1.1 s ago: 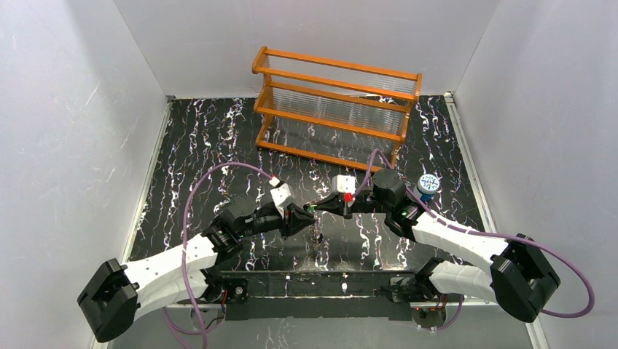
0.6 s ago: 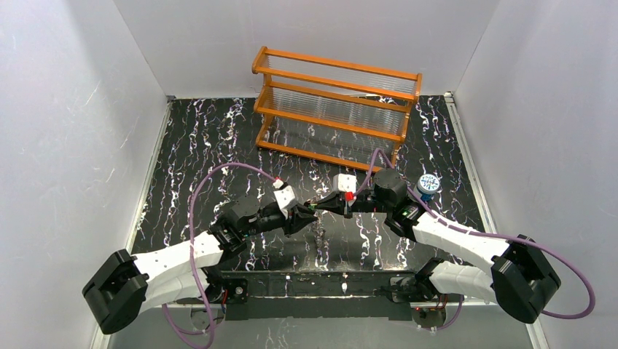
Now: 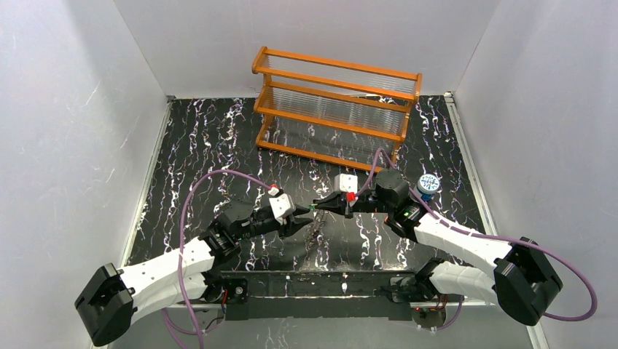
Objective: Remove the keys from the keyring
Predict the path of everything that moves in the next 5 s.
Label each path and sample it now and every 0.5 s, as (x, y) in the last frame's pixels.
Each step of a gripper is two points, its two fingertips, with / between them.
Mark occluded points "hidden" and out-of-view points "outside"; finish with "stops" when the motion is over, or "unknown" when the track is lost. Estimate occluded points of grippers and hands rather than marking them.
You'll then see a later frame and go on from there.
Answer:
large metal keyring disc: (314, 228) (314, 227) (318, 225) (319, 224) (319, 223) (319, 223) (319, 222) (319, 218) (313, 210) (303, 206) (299, 198)
green-tagged key: (314, 207) (314, 206) (314, 206) (313, 205) (315, 204) (317, 203) (320, 203) (324, 201) (323, 198) (315, 199) (312, 203)
robot's left gripper: (310, 211)/(313, 217) (312, 209)/(315, 217) (312, 208)/(316, 217) (315, 209)/(317, 215) (317, 207)/(318, 210) (318, 207)/(318, 207) (317, 205)/(317, 205) (318, 201)/(318, 201) (314, 192)/(314, 192) (307, 189)/(307, 189) (298, 182)/(298, 182)
robot's right gripper: (315, 205)/(315, 205) (315, 204)/(315, 204) (315, 203)/(315, 203) (315, 203)/(315, 203) (315, 203)/(315, 202) (317, 201)/(317, 201) (325, 201)/(325, 201) (328, 201)/(328, 201) (324, 196)/(324, 196) (316, 197)/(316, 197) (312, 206)/(312, 206)

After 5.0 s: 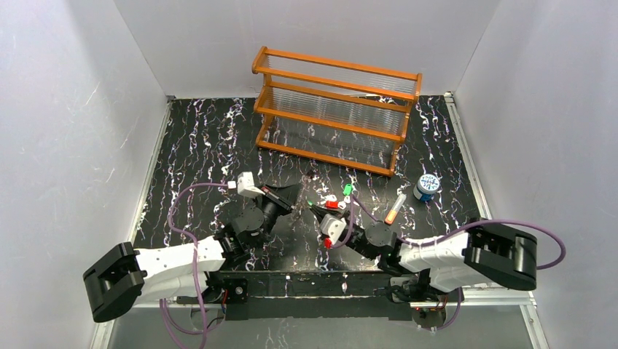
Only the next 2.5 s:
large metal keyring disc: (300, 197) (284, 212) stops
green-tagged key: (311, 204) (335, 189) (342, 199) stops
robot's left gripper: (299, 182)/(299, 182) (284, 192)/(284, 192) (279, 195)/(279, 195) (269, 191)/(280, 192) (212, 180)/(239, 178) (191, 186)/(219, 184)
robot's right gripper: (311, 206)/(311, 206) (336, 188)/(336, 188) (342, 200)/(347, 199) (354, 179)/(379, 179) (400, 166)/(429, 171) (429, 168)/(459, 176)

